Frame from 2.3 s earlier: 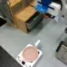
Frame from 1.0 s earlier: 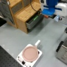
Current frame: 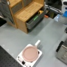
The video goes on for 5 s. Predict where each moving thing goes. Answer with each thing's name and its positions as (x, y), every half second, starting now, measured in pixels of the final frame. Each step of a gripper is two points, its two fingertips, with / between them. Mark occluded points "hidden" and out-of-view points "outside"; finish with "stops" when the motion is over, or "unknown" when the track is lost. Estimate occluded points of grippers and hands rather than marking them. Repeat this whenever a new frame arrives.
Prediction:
black-framed glass oven door: hidden hidden hidden hidden hidden hidden hidden (66, 38) (66, 37) (66, 34) (63, 32)
gripper: outside outside outside outside outside outside outside outside outside (65, 27)/outside (57, 26)/outside

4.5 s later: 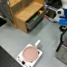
black-framed glass oven door: (66, 34) (63, 32) (63, 32) (61, 32) (61, 32) (60, 32) (59, 33) (59, 33) stops
gripper: (65, 27)/outside (57, 26)/outside (56, 26)/(66, 27) (55, 29)/(64, 29) (53, 28)/(62, 29) (53, 27)/(61, 27) (53, 22)/(62, 24) (55, 22)/(64, 24) (55, 22)/(65, 24) (53, 21)/(63, 24) (51, 24)/(60, 28)

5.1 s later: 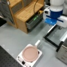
gripper: (50, 25)/(59, 28) (48, 23)/(57, 24) (49, 23)/(57, 23) (49, 24)/(58, 22) (50, 26)/(59, 22) (54, 28)/(62, 23) (59, 29)/(66, 24) (61, 32)/outside (63, 32)/outside (66, 33)/outside outside

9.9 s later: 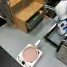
metal oven tray: (66, 40) (66, 39) (64, 38) (63, 36) (62, 36) (62, 36) (62, 36) (62, 36) stops
gripper: outside outside (66, 29)/outside (64, 28)/(66, 27) (64, 28)/(66, 27) (64, 28)/(65, 27) (64, 28)/(65, 27) (62, 30)/outside (60, 30)/outside (60, 31)/outside (60, 30)/outside

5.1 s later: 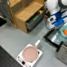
gripper: (60, 30)/outside (59, 29)/(66, 25) (57, 27)/(65, 23) (58, 25)/(66, 21) (58, 24)/outside (58, 25)/outside (58, 26)/outside (58, 28)/outside (58, 29)/outside stops

